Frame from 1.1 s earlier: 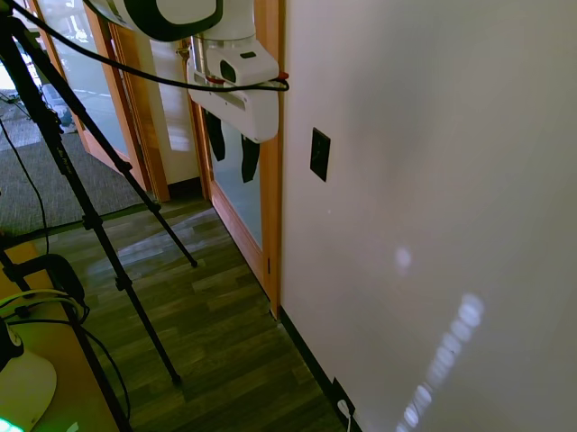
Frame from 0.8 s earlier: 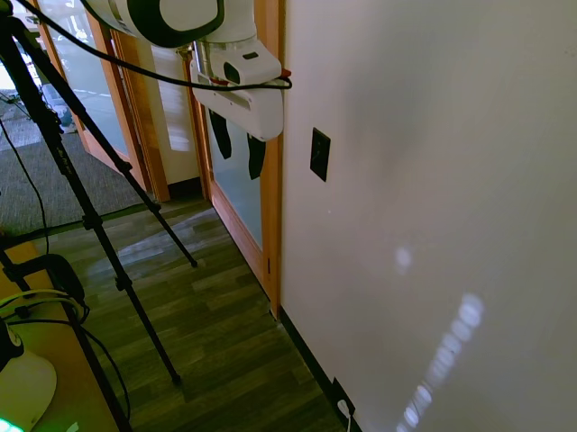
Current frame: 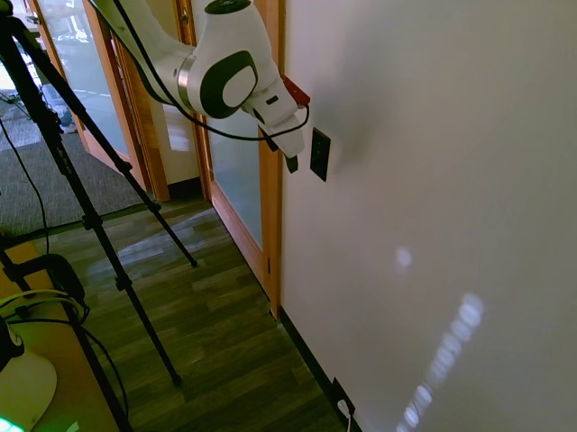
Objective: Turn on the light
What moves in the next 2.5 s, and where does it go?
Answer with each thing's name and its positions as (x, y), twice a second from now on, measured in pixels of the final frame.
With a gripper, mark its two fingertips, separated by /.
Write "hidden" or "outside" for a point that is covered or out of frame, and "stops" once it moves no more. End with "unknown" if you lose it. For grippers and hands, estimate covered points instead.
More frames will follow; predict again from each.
robot gripper: (274, 151)/(293, 172) (291, 153)/(303, 168) (311, 164)/(316, 172) (316, 161)/(317, 164) (316, 163)/(317, 166) (316, 151)/(318, 154)

